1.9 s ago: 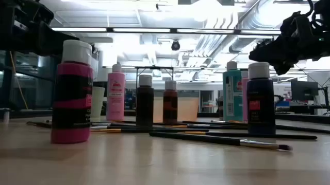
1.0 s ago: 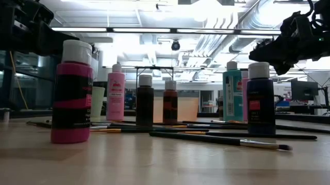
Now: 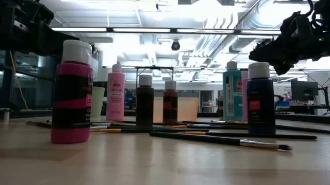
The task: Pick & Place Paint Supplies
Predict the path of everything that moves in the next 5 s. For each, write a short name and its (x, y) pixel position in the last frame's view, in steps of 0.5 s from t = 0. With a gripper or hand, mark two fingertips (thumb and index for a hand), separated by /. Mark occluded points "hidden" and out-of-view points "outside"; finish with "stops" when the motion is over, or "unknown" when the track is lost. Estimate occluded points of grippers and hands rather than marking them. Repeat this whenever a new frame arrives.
light pink paint bottle: (250, 97) (250, 97) (250, 97) (250, 97) (250, 97) (250, 97) (250, 97) (250, 97) (242, 87) (217, 70) (191, 69)
robot's right gripper: (249, 56)/(249, 58) (249, 56)/(249, 58) (249, 62)/(250, 63) (252, 71)/(261, 73) (244, 68)/(255, 70) (239, 74)/(250, 76) (238, 79)/(246, 81) (238, 75)/(243, 76) (236, 69)/(240, 70) (213, 41)/(216, 42) (177, 51)/(180, 53)

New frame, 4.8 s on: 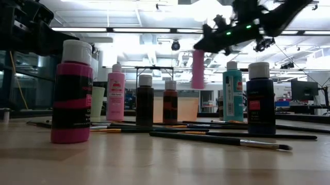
light pink paint bottle: (199, 66) (180, 75) (162, 84) (156, 89) (157, 91) (158, 92) (157, 93) (160, 95) (162, 97) (163, 97) hidden
human hand: outside outside outside outside (311, 22)/(294, 8) (301, 54)/(278, 22) (313, 65)/(284, 27) (322, 67)/(292, 27) (322, 63)/(292, 22) (302, 44)/(273, 9) outside
robot's right gripper: (192, 47)/(195, 49) (163, 60)/(166, 62) (151, 69)/(155, 71) (151, 72)/(155, 73) (153, 72)/(155, 73) (153, 71)/(155, 71) (153, 72)/(155, 73) (153, 74)/(156, 75) (152, 72)/(156, 74) (153, 68)/(157, 70) (158, 63)/(162, 66)

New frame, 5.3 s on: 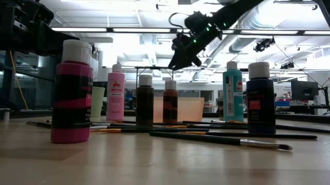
light pink paint bottle: hidden hidden hidden hidden hidden (163, 101) (161, 96) (160, 95) (160, 95) stops
robot's right gripper: (169, 66)/(173, 69) (170, 92)/(179, 95) (173, 106)/(182, 107) (174, 115)/(183, 116) (176, 114)/(181, 114) (173, 85)/(178, 86) (167, 77)/(171, 78) (165, 76)/(168, 77) stops

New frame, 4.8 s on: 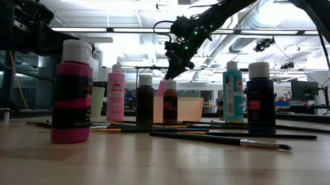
teal paint bottle: (233, 92) (233, 92) (233, 92) (233, 92) (233, 92) (233, 92) (233, 92) (233, 92) (233, 92) (232, 92) (225, 79)
robot's right gripper: (167, 77)/(169, 78) (166, 76)/(168, 77) (164, 75)/(168, 76) (162, 72)/(166, 73) (184, 68)/(188, 68) (225, 55)/(230, 57) (247, 64)/(250, 65) (232, 62)/(241, 66) (221, 68)/(229, 70) (222, 67)/(227, 68) (218, 57)/(222, 59)

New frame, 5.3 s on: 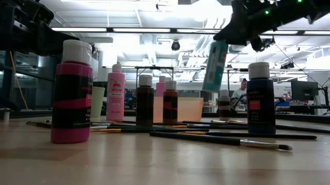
teal paint bottle: (216, 63) (196, 68) (178, 81) (175, 93) (176, 92) (173, 96) stops
robot's left gripper: (82, 47)/(79, 44) (82, 47)/(79, 44) (82, 47)/(79, 44) (82, 47)/(79, 44) (82, 47)/(79, 44) (83, 47)/(79, 44) (82, 47)/(79, 44) (82, 47)/(79, 44) (84, 47)/(80, 45) (89, 54)/(87, 49) (93, 65)/(94, 63)
robot's right gripper: (213, 39)/(216, 42) (194, 44)/(196, 46) (175, 62)/(177, 64) (172, 75)/(175, 76) (173, 74)/(175, 75) (170, 79)/(172, 80) (167, 76)/(170, 77) (168, 78)/(171, 79) (167, 77)/(171, 79) (172, 66)/(177, 68) (178, 47)/(182, 51)

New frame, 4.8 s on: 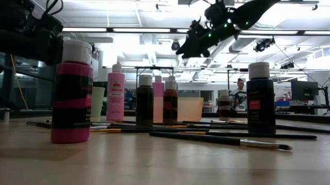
light blue paint bottle with black label: hidden hidden hidden hidden hidden hidden (91, 87) (109, 66) (128, 44) (156, 71) (159, 89)
robot's left gripper: (91, 62)/(90, 59) (95, 69)/(96, 66) (86, 78)/(86, 76) (79, 86)/(80, 85) (82, 88)/(82, 86) (82, 87)/(82, 86) (92, 71)/(92, 69) (102, 45)/(101, 42) (128, 32)/(128, 31) (158, 62)/(160, 61) (158, 83)/(162, 83)
robot's right gripper: (176, 54)/(182, 57) (179, 48)/(184, 50) (183, 52)/(188, 54) (182, 51)/(186, 53) (181, 51)/(186, 53) (182, 51)/(186, 54) (188, 63)/(193, 66) (185, 60)/(190, 63) (188, 54)/(194, 57) (206, 46)/(212, 49) (208, 44)/(214, 48)

